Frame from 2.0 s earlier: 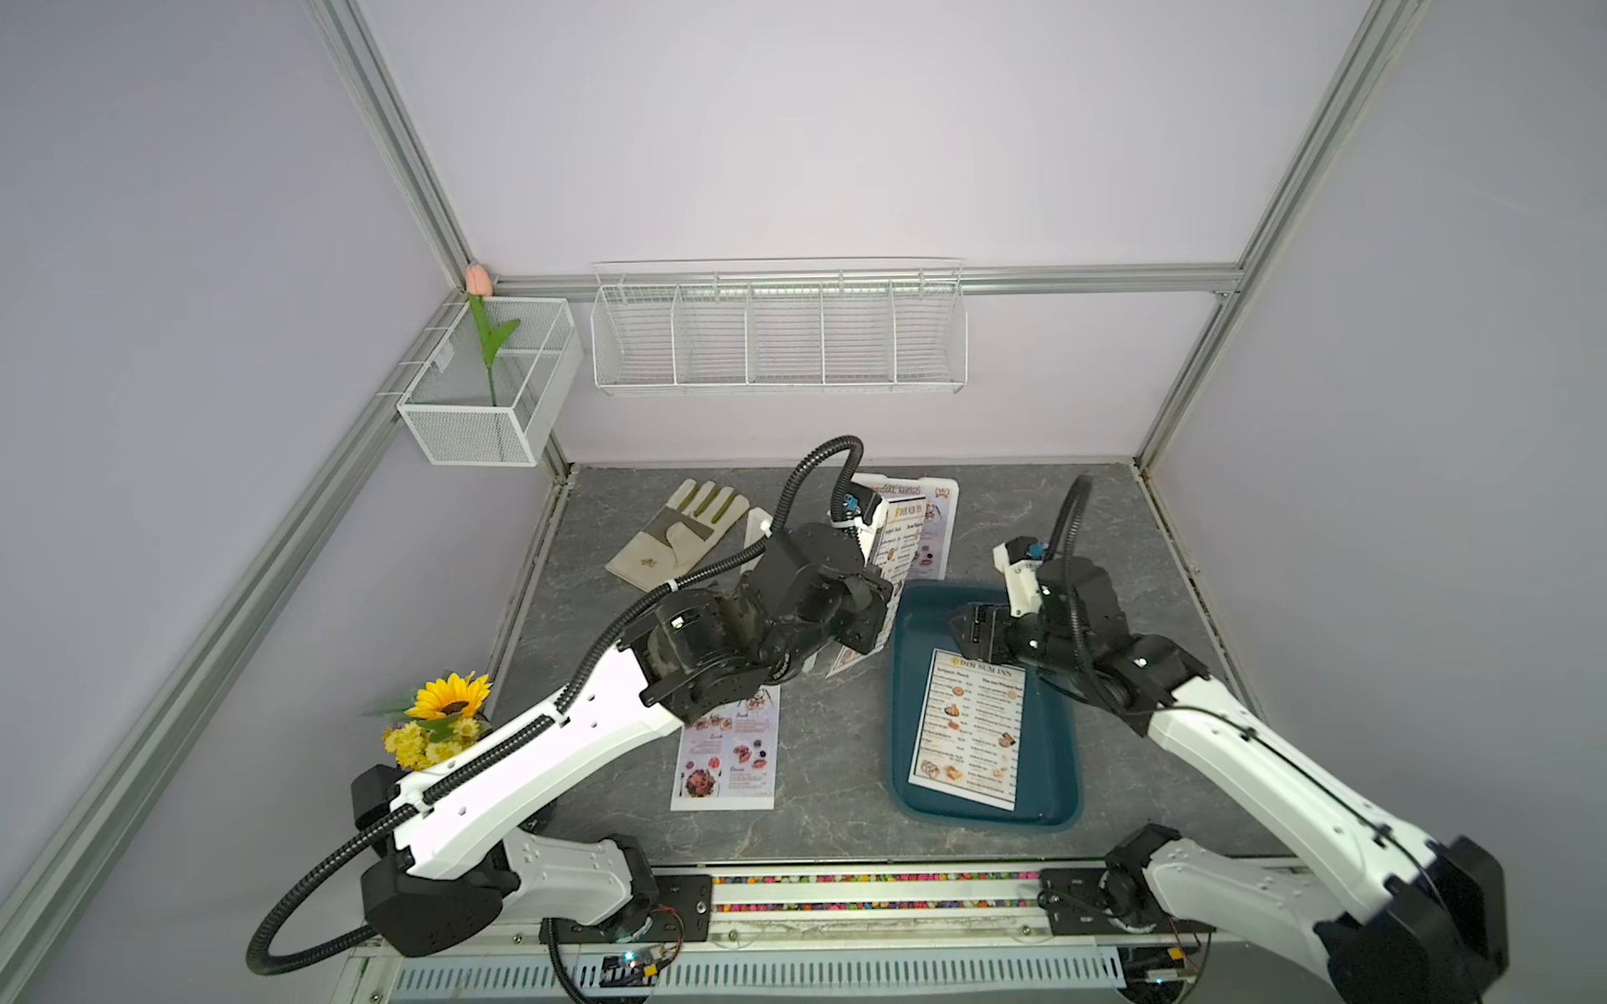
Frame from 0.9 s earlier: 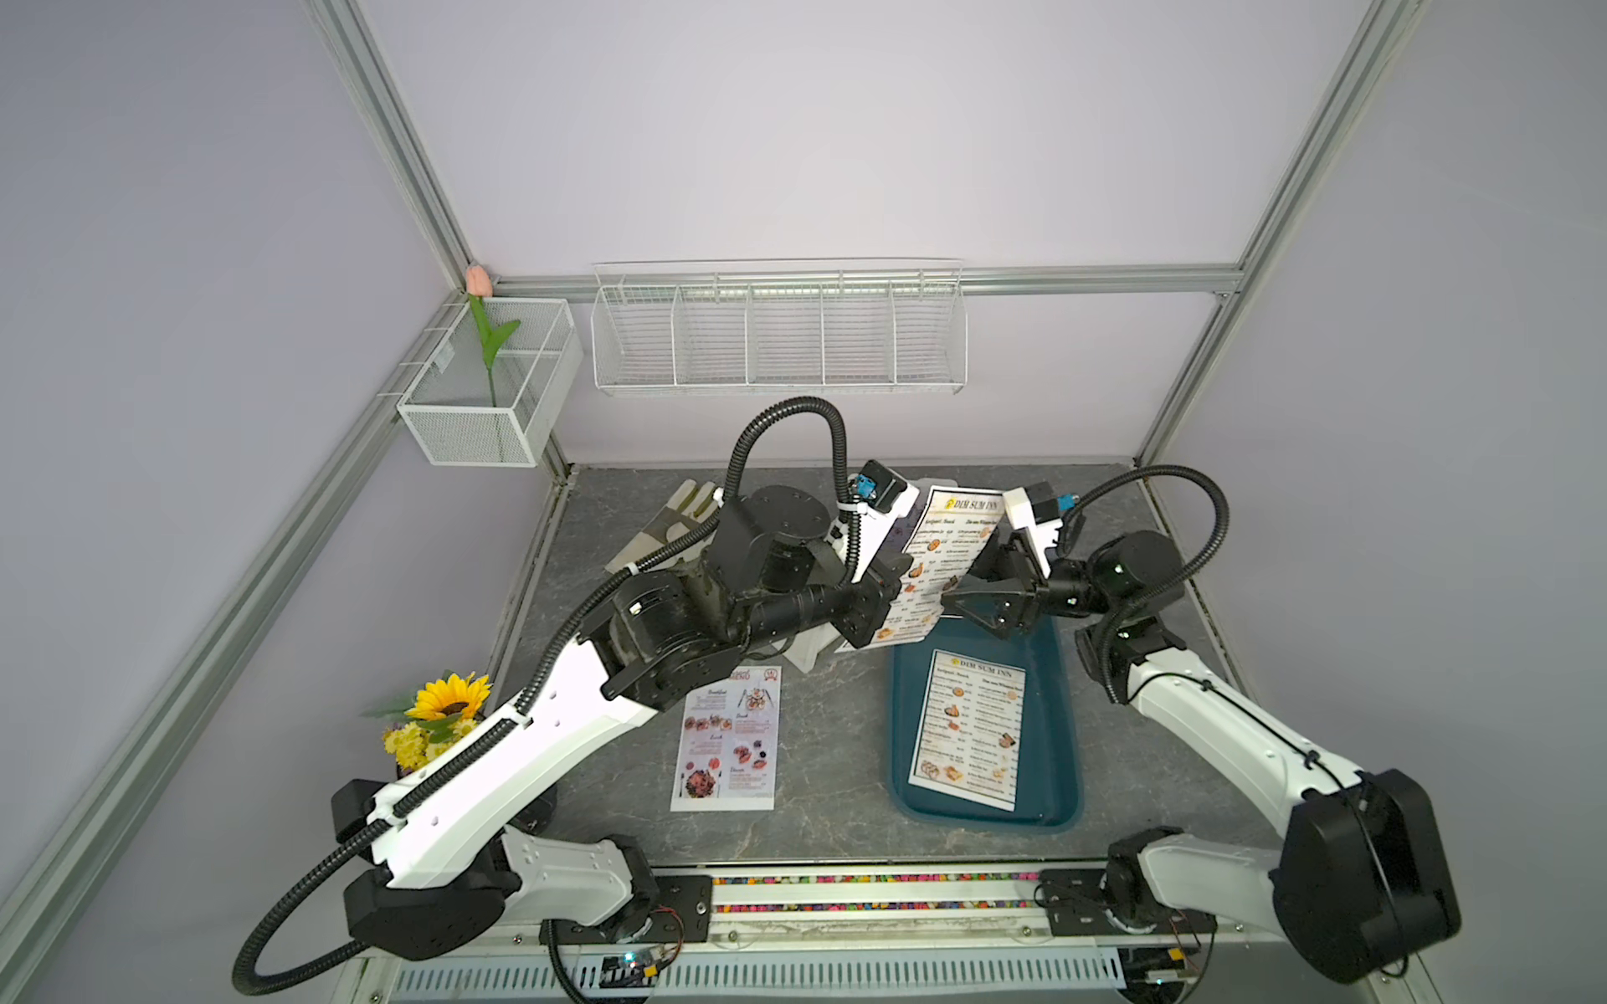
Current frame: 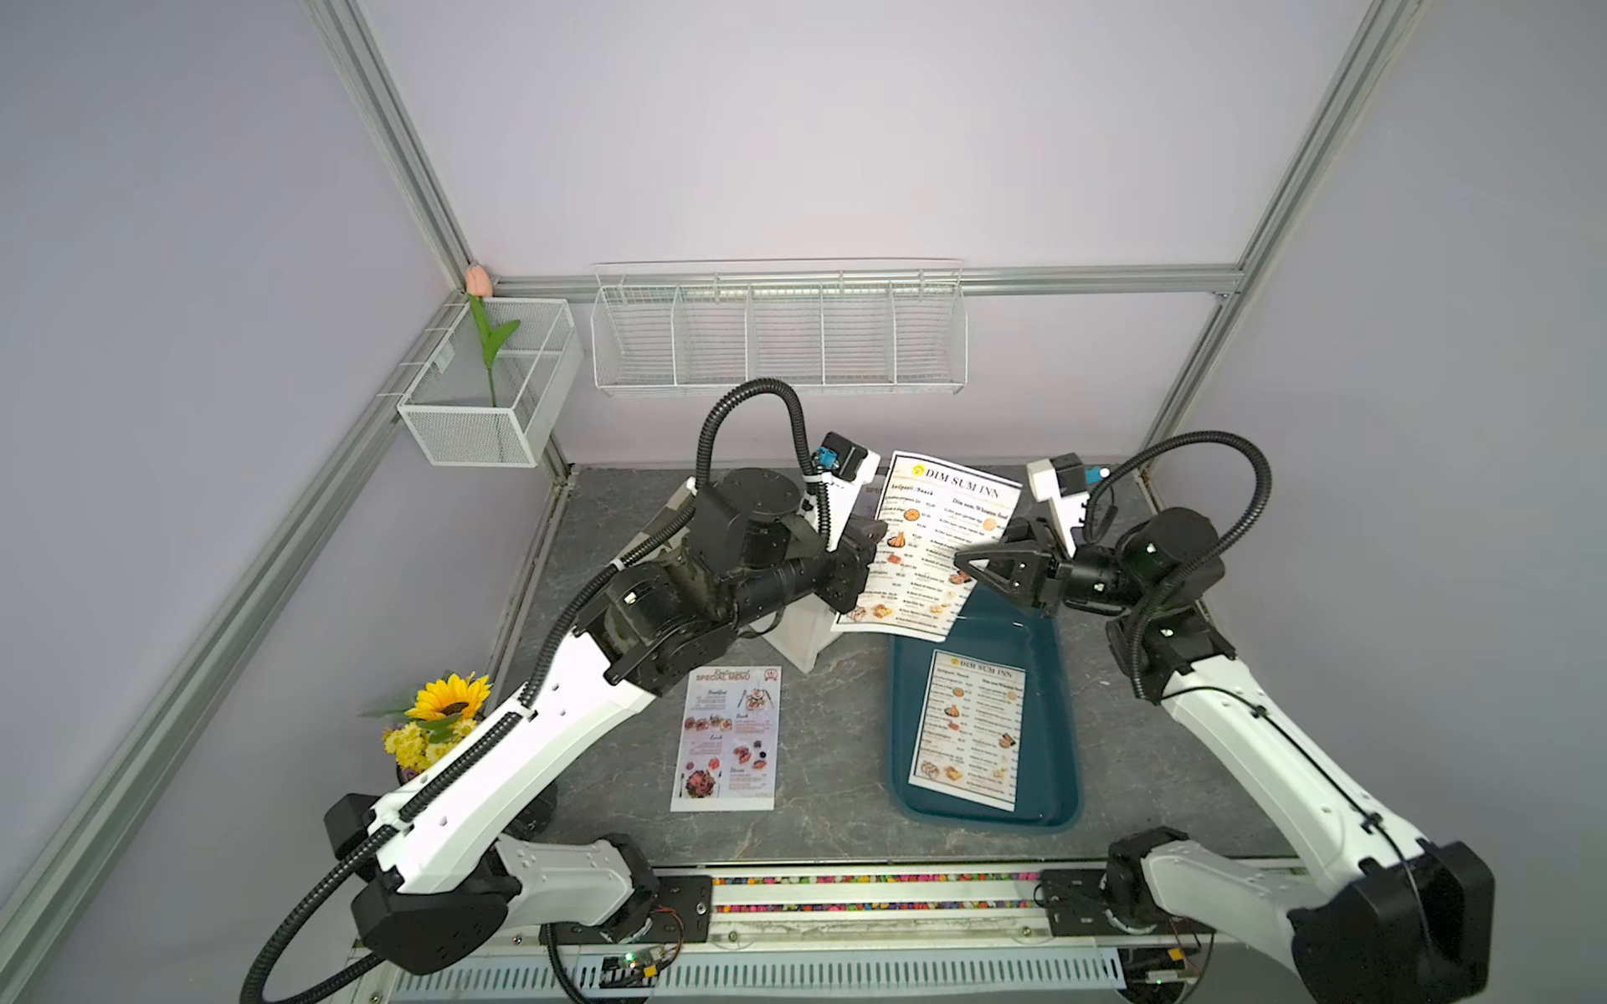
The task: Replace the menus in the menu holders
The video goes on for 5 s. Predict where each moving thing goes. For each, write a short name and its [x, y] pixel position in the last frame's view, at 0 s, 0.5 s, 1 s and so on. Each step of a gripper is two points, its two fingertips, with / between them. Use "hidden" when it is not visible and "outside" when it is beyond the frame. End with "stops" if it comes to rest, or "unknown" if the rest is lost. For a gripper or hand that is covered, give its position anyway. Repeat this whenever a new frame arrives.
dim sum menu sheet: [927, 547] [935, 550] [943, 550] [935, 538] [911, 518] [880, 511] [866, 522] stops
left gripper: [886, 527]/[881, 527] [895, 527]/[888, 525] [854, 538]/[840, 532] [794, 546]/[775, 538] [775, 539]/[763, 533] [771, 541]/[763, 534] [763, 554]/[755, 541] stops
right gripper: [954, 552]/[954, 560] [959, 559]/[959, 566] [959, 559]/[961, 566] [945, 544]/[947, 552] [919, 522]/[922, 529] [888, 513]/[890, 521] [873, 520]/[876, 528] stops

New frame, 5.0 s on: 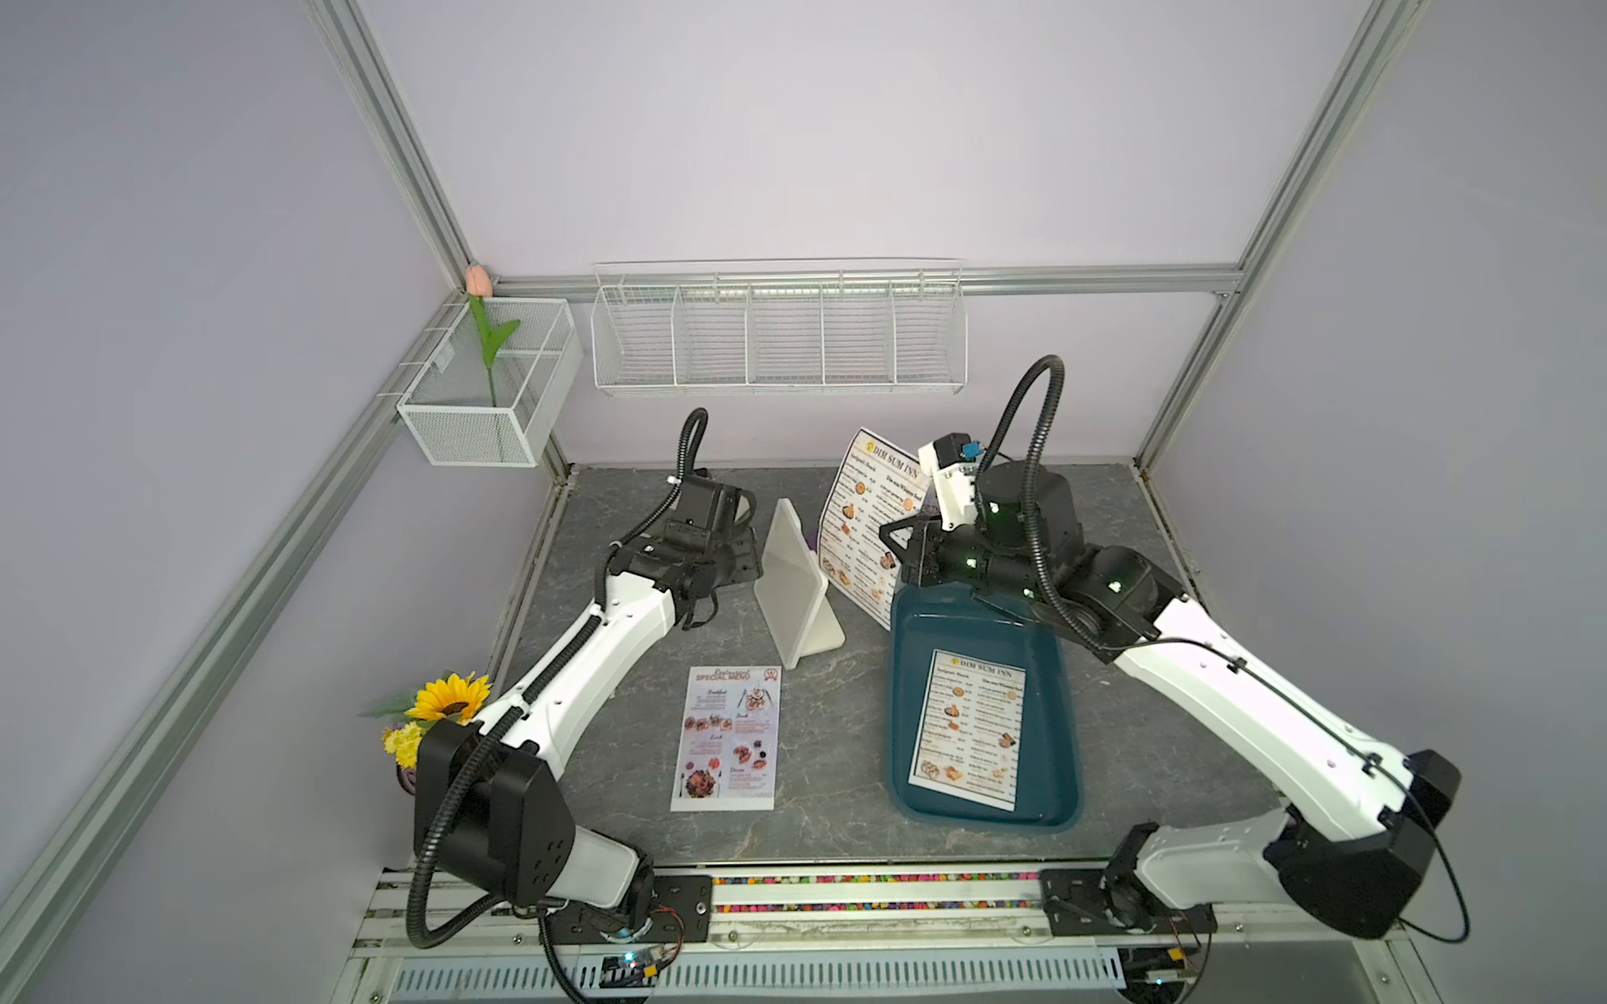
dim sum menu sheet: [871, 525] [869, 525] [869, 525] [867, 525] [861, 525] [854, 520] [844, 508] [829, 495] stops
right gripper: [879, 525]/[881, 532] [876, 525]/[879, 532] [876, 525]/[879, 532] [875, 524]/[878, 532] [870, 523]/[872, 531] [864, 517]/[867, 524] [857, 504]/[859, 511] [842, 498]/[844, 506] stops

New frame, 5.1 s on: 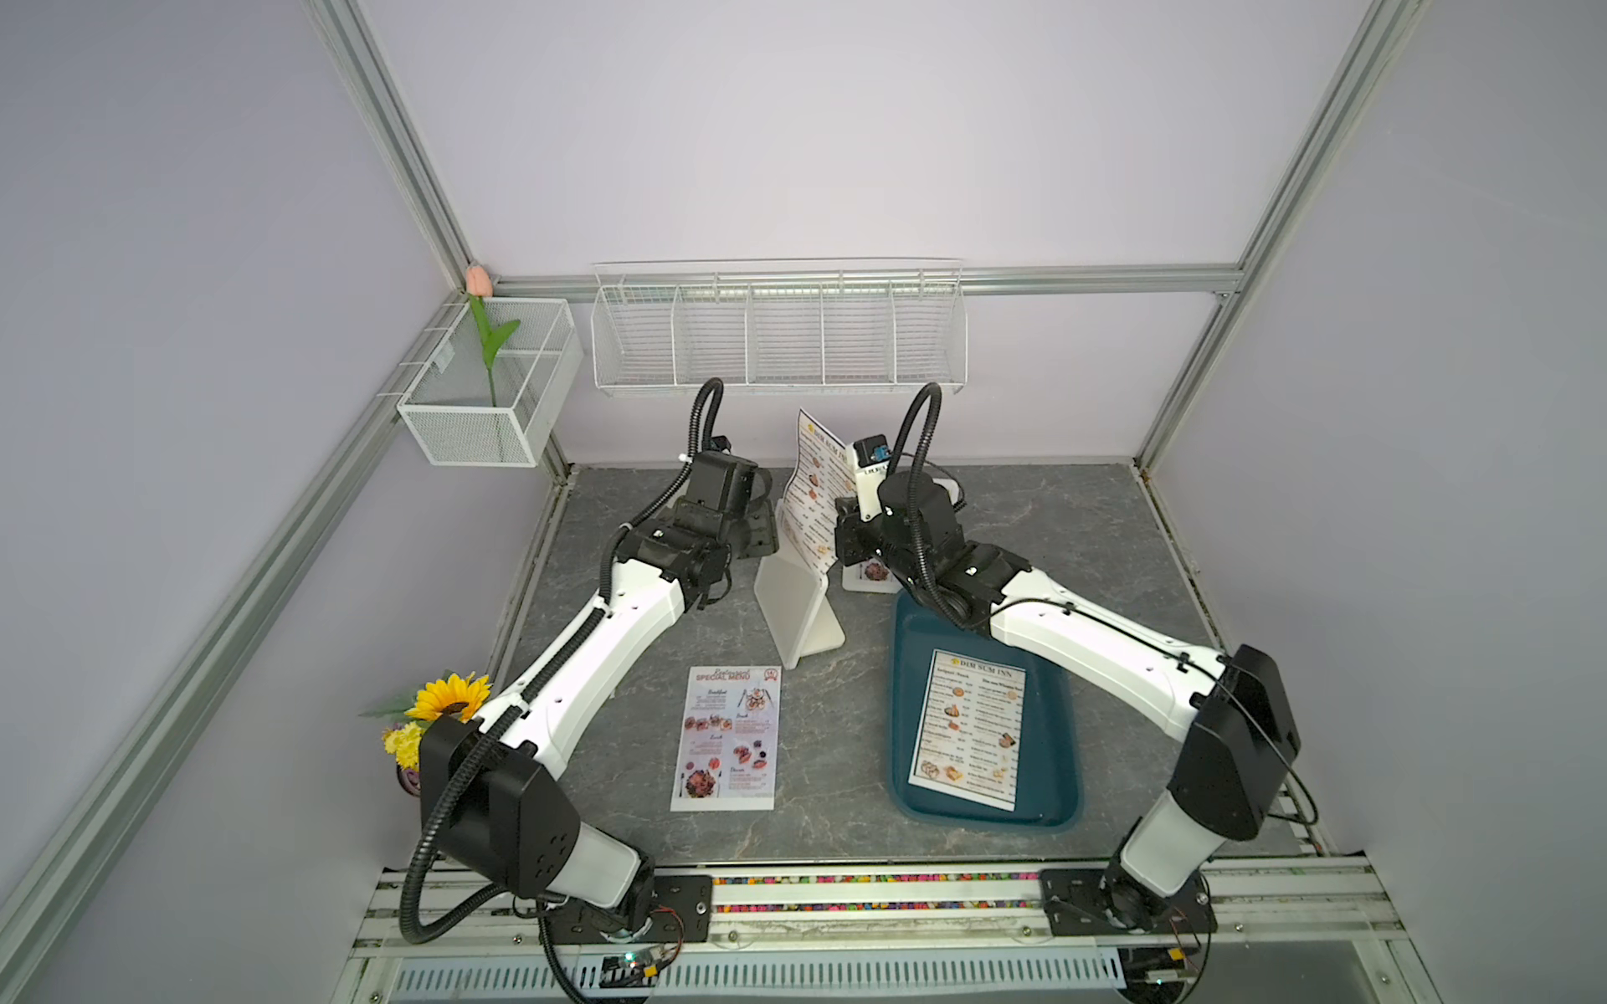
dim sum menu sheet: [819, 492] [819, 487] [819, 492] [804, 539] [793, 573] [791, 582] [789, 582] [787, 582] stops
left gripper: [778, 540]/[771, 527] [778, 540]/[771, 527] [778, 540]/[771, 527] [777, 540]/[769, 527] [774, 540]/[767, 527] [771, 540]/[764, 525] [758, 540]/[753, 517] [745, 536]/[740, 507] [737, 537]/[732, 506] [740, 554]/[735, 521] [743, 557]/[736, 525]
right gripper: [834, 499]/[836, 507] [831, 499]/[834, 507] [826, 502]/[829, 510] [810, 525]/[812, 533] [803, 522]/[806, 532] [805, 534]/[808, 544] [799, 553]/[803, 563] [798, 569]/[803, 579] [794, 574]/[800, 584] [777, 570]/[786, 580] [820, 564]/[830, 580]

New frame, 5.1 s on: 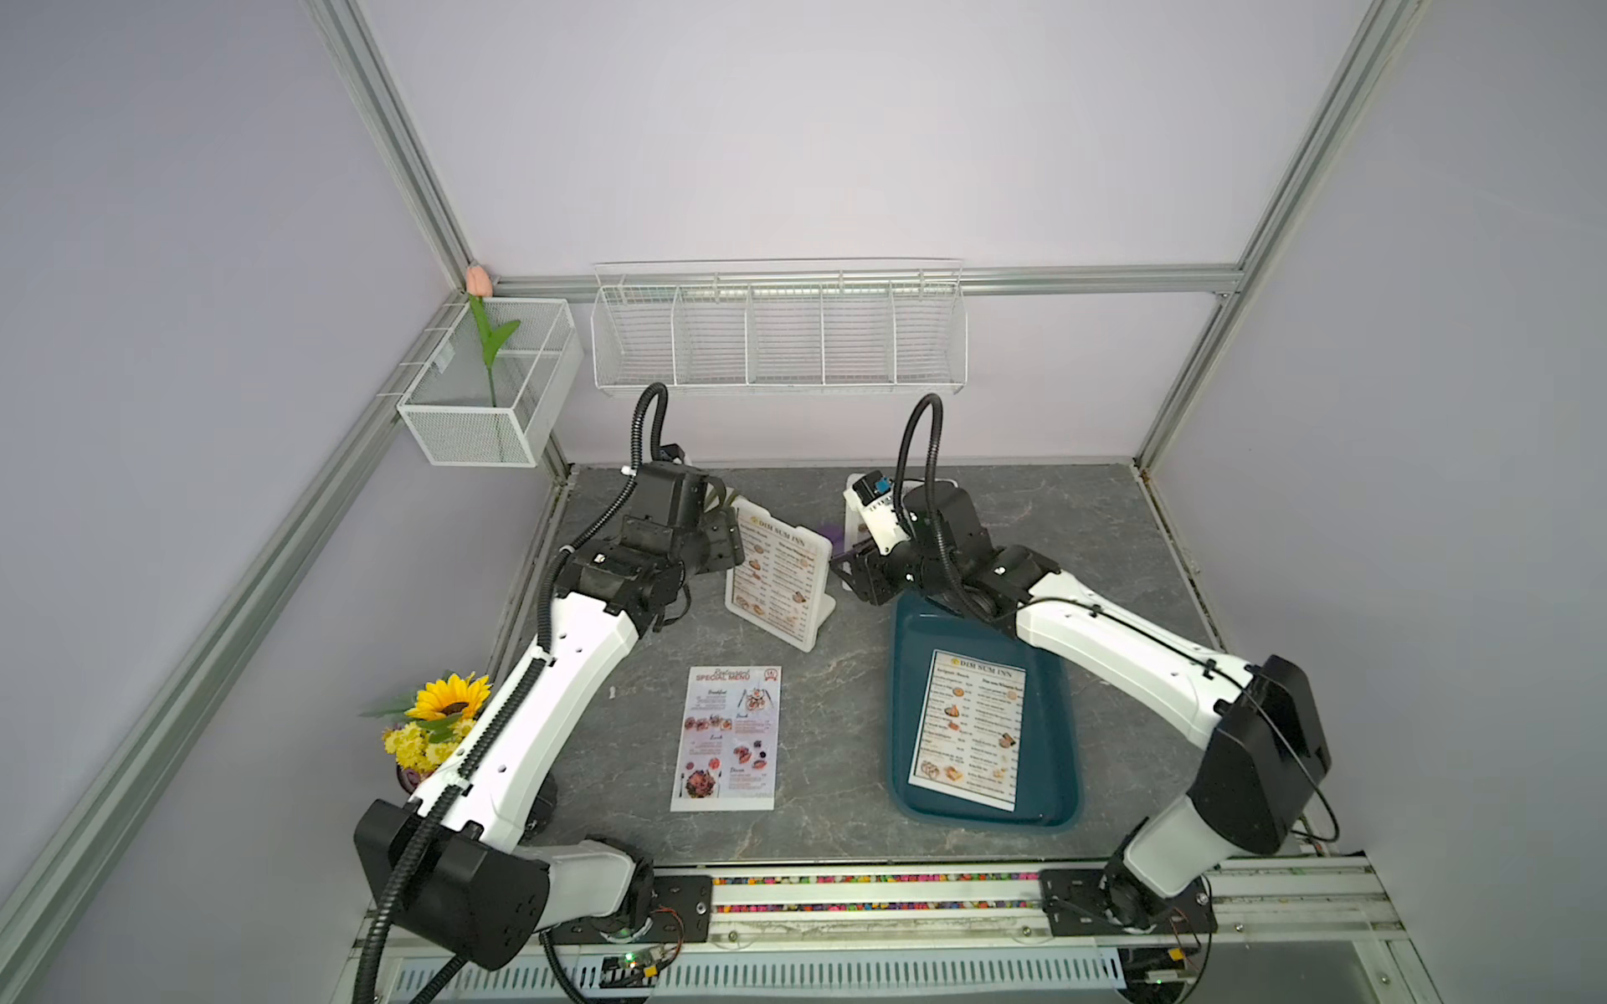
white menu holder: [778, 577] [775, 576] [759, 569] stops
teal tray: [984, 705] [984, 705] [984, 705] [984, 705] [984, 705] [984, 705] [984, 705] [984, 705] [1004, 710] [1056, 714] [1083, 673]
dim sum menu sheet: [969, 728] [969, 728] [969, 728] [969, 728] [969, 728] [969, 728] [969, 728] [969, 728] [989, 732] [1043, 737] [1064, 696]
right gripper: [831, 562]/[841, 580] [827, 572]/[834, 597] [810, 558]/[814, 583] [804, 558]/[815, 584] [798, 566]/[810, 592] [807, 573]/[819, 597] [825, 582]/[838, 604] [876, 653]/[884, 675] [884, 664]/[897, 684] [941, 654]/[956, 675] [970, 632]/[980, 654]

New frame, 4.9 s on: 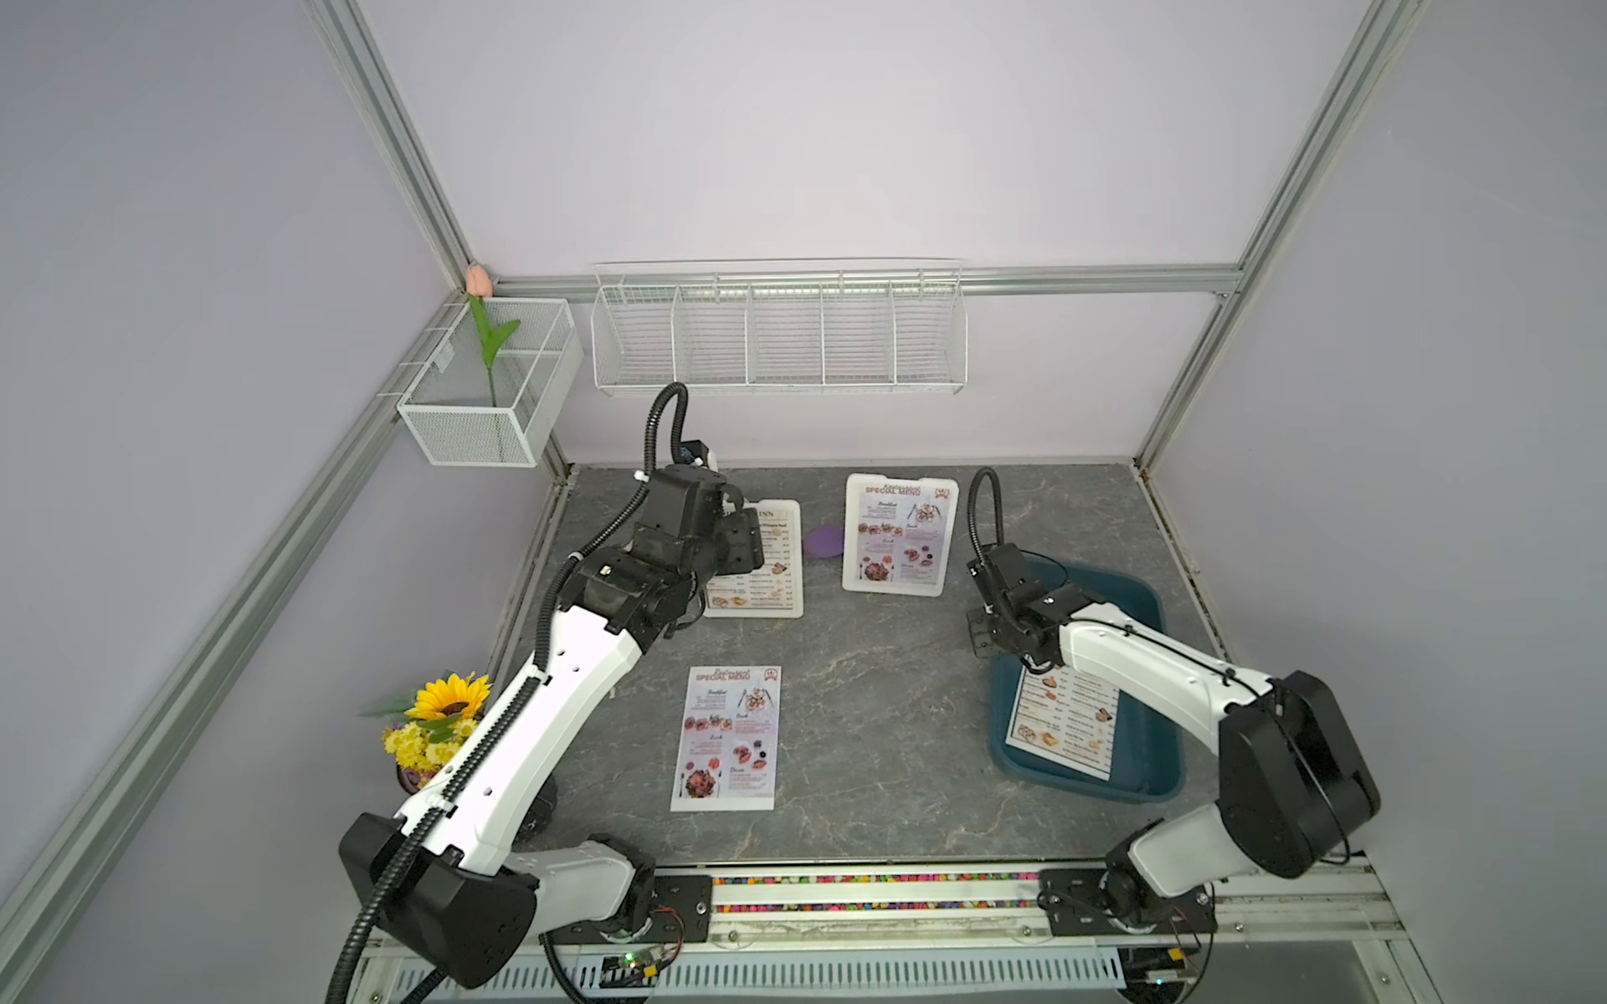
menu holder with pink menu: [899, 535] [899, 535] [899, 535] [899, 535] [897, 535] [876, 545] [876, 549] [879, 572] [881, 589] [883, 605] [884, 610]
right gripper: [972, 633]/[982, 655] [957, 627]/[972, 650] [952, 610]/[969, 635] [935, 563]/[956, 588] [915, 544]/[940, 569] [889, 566]/[914, 586] [896, 546]/[919, 571] [896, 571]/[917, 597] [904, 564]/[922, 591] [913, 551]/[929, 581] [891, 545]/[904, 573]

